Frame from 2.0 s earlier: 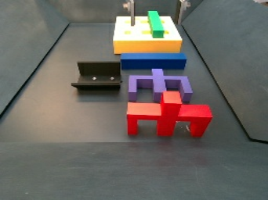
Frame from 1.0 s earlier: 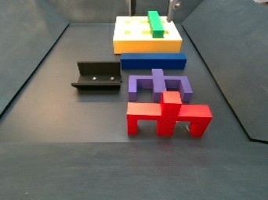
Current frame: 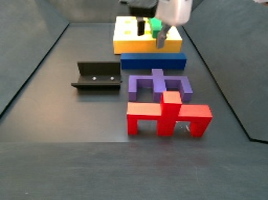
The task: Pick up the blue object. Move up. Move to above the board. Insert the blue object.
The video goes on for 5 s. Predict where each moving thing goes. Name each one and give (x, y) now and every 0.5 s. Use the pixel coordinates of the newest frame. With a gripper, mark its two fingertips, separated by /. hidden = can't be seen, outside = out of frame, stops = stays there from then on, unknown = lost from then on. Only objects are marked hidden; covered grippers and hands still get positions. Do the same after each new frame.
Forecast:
blue rectangular bar: (153, 61) (153, 61) (153, 61) (153, 61) (153, 62) (153, 63) (153, 65) (152, 64) (155, 49) (160, 0) hidden
gripper: (141, 35)/(157, 47) (144, 44)/(153, 57) (149, 49)/(152, 63) (154, 53)/(157, 67) (156, 58)/(157, 66) (156, 60)/(157, 66) (155, 61)/(157, 68) (155, 60)/(156, 67) (157, 46)/(159, 53) outside outside

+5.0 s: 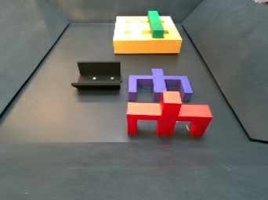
blue rectangular bar: hidden hidden hidden hidden hidden hidden hidden (134, 9) (134, 20) (135, 21) (135, 22)
gripper: outside outside outside outside outside outside outside (129, 7)/(139, 7) (128, 16)/(137, 16) (129, 20)/(138, 19) (129, 20)/(138, 20)

